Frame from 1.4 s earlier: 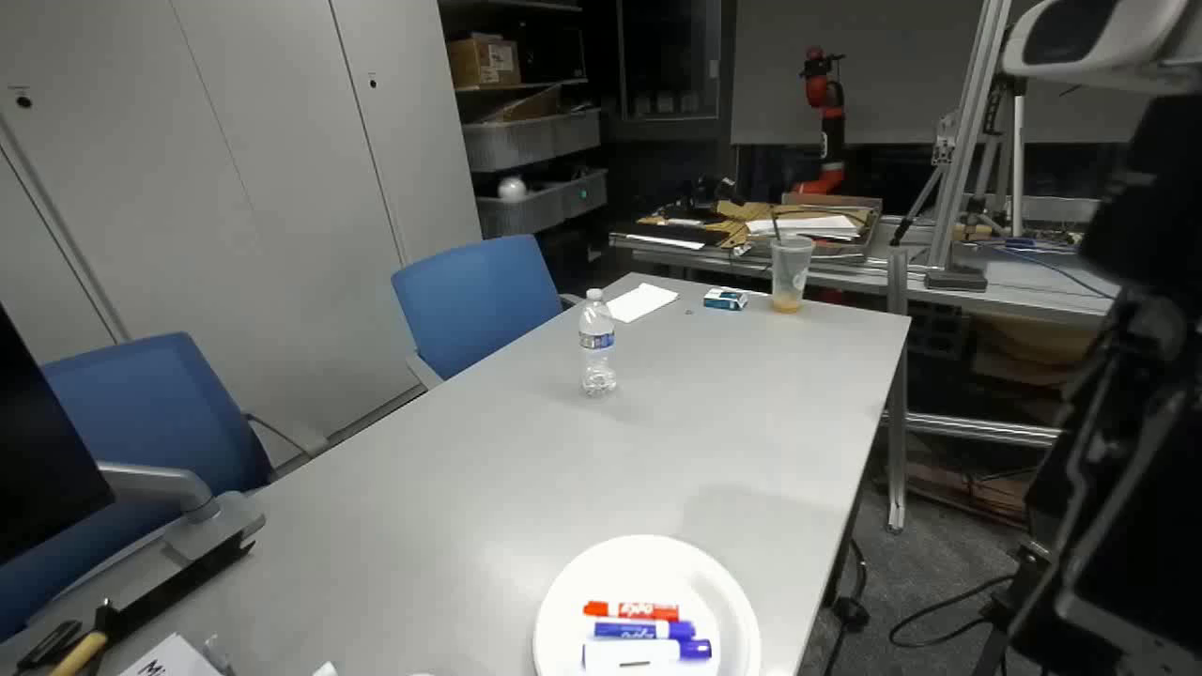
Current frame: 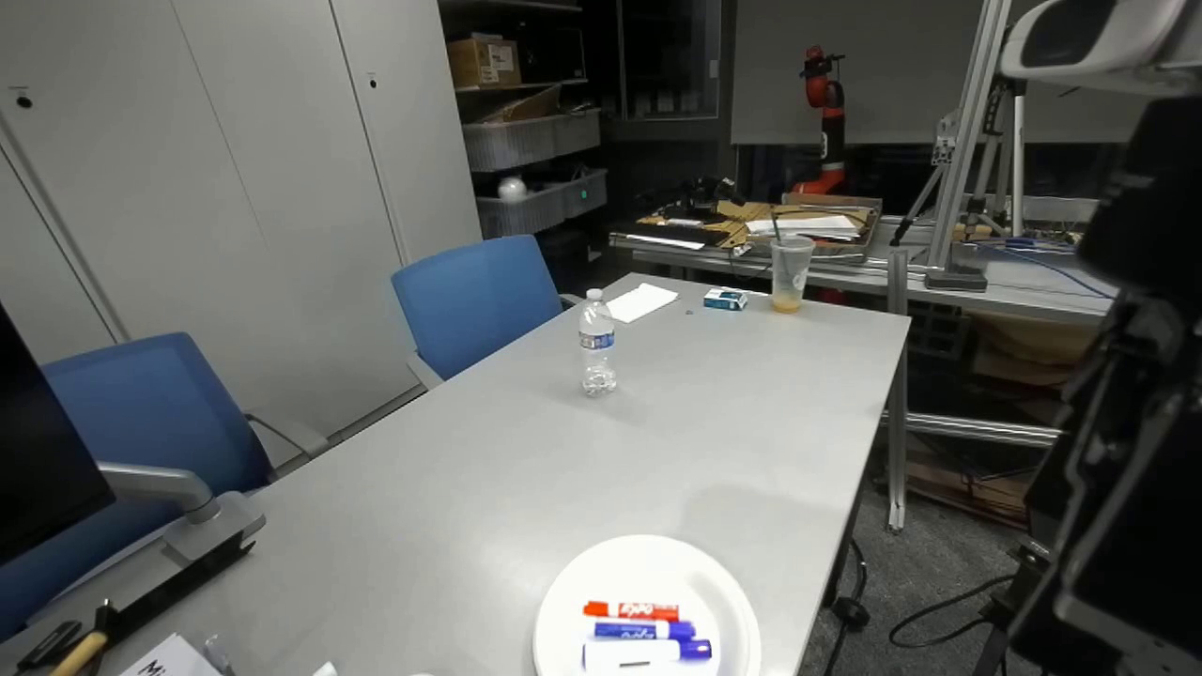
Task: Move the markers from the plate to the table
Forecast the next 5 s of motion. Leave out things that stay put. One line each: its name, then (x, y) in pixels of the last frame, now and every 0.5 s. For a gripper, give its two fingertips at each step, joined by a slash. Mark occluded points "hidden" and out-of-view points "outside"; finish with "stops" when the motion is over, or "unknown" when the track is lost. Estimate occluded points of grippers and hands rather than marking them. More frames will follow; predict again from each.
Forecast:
gripper: (1048, 504)/(1044, 639) (1048, 504)/(1044, 639) (984, 494)/(952, 622) (788, 483)/(700, 590) (779, 484)/(689, 591) (746, 452)/(674, 531) (702, 458)/(640, 532) (705, 461)/(645, 535) (668, 446)/(621, 516) (634, 453)/(588, 521) (633, 453)/(587, 521)

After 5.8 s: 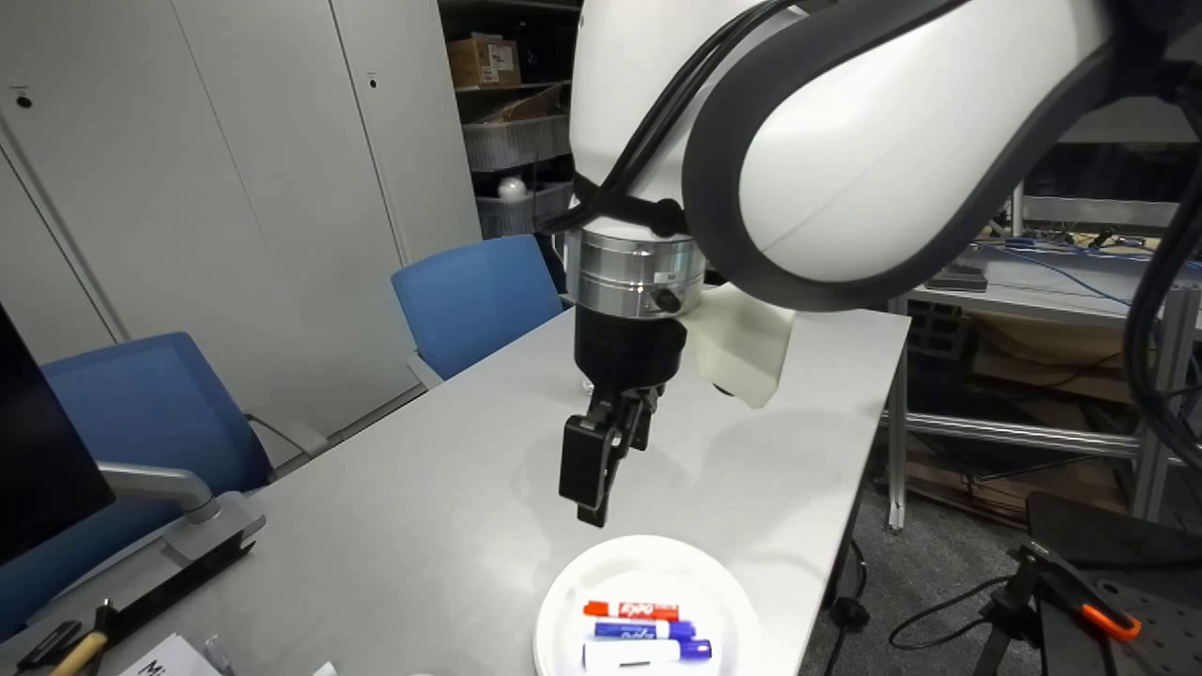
red marker: (633, 610) (633, 610) (633, 610) (633, 610) (633, 610) (633, 610) (631, 613) (626, 625) (628, 607) (638, 552) (653, 492)
blue marker: (640, 631) (640, 631) (640, 631) (640, 631) (640, 631) (640, 631) (640, 631) (639, 622) (640, 601) (650, 547) (665, 487)
white marker with purple cap: (646, 653) (646, 653) (646, 653) (646, 653) (646, 653) (646, 653) (648, 650) (648, 616) (648, 591) (656, 536) (672, 476)
white plate: (648, 627) (648, 627) (648, 627) (648, 627) (648, 627) (648, 627) (648, 627) (646, 615) (647, 603) stops
gripper: (633, 445)/(594, 514) (635, 443)/(605, 514) (628, 473)/(600, 542) (646, 501)/(621, 572) (658, 555)/(640, 633) (646, 575)/(631, 657) (634, 604)/(621, 671) (617, 615)/(613, 634) (620, 601)/(616, 618) (621, 544)/(616, 560) (644, 474)/(638, 486)

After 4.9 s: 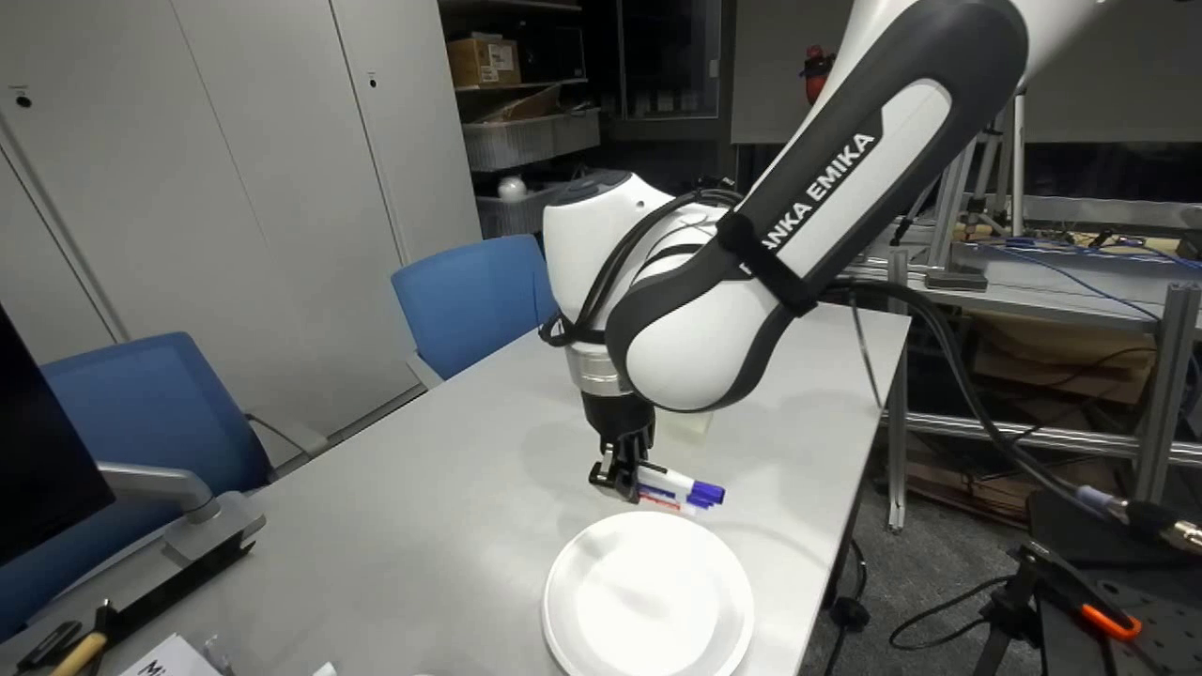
red marker: (648, 498) (667, 478) (670, 477) (673, 475) (675, 473) (678, 471) (678, 468) (679, 460) (683, 442) (685, 469) (681, 489)
blue marker: (661, 492) (677, 473) (678, 473) (680, 472) (683, 471) (685, 470) (686, 467) (686, 459) (689, 440) (693, 467) (686, 486)
white marker with purple cap: (667, 481) (686, 461) (689, 462) (691, 461) (694, 461) (697, 460) (697, 458) (698, 450) (700, 432) (702, 461) (693, 479)
gripper: (637, 486)/(631, 500) (658, 464)/(651, 475) (661, 463)/(653, 474) (661, 463)/(654, 475) (666, 465)/(659, 476) (669, 460)/(661, 471) (673, 453)/(664, 464) (673, 453)/(664, 464) (677, 431)/(668, 441) (687, 459)/(679, 468) (680, 478)/(671, 487)

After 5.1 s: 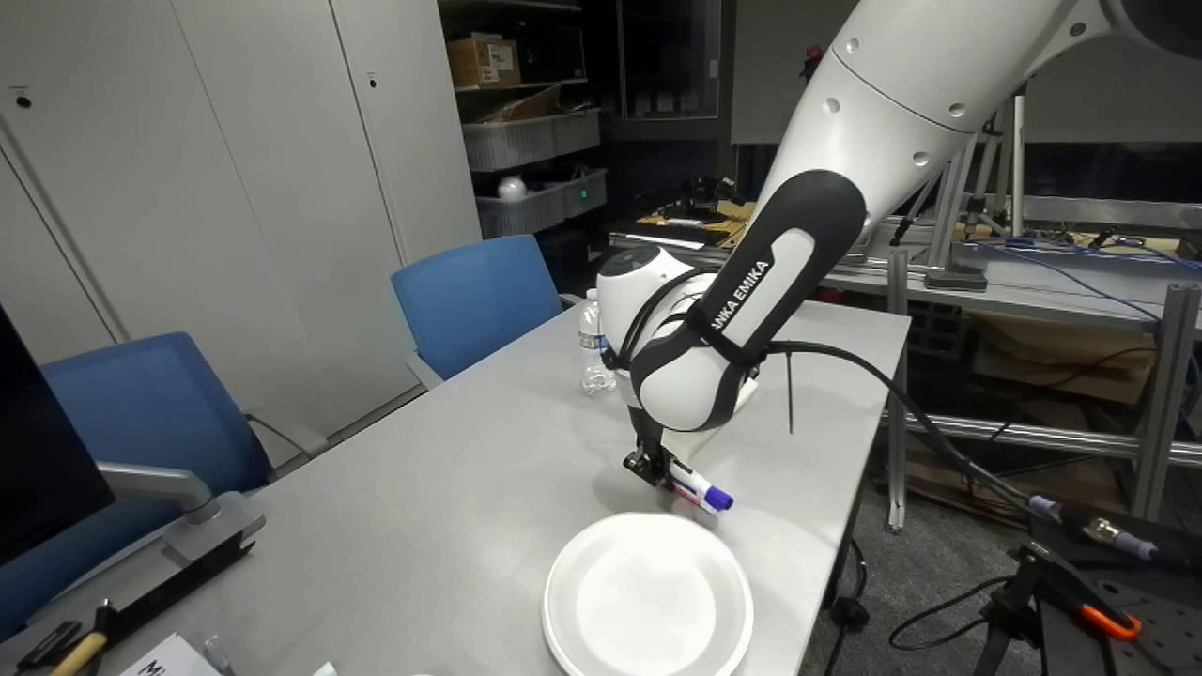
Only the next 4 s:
white marker with purple cap: (691, 481) (676, 503) stops
gripper: (678, 478)/(669, 487) (682, 471)/(655, 495) (690, 468)/(647, 503) (691, 470)/(647, 504) (684, 458)/(639, 491) (676, 421)/(628, 451) (716, 392)/(666, 426) (759, 365)/(708, 400) (766, 366)/(715, 401)

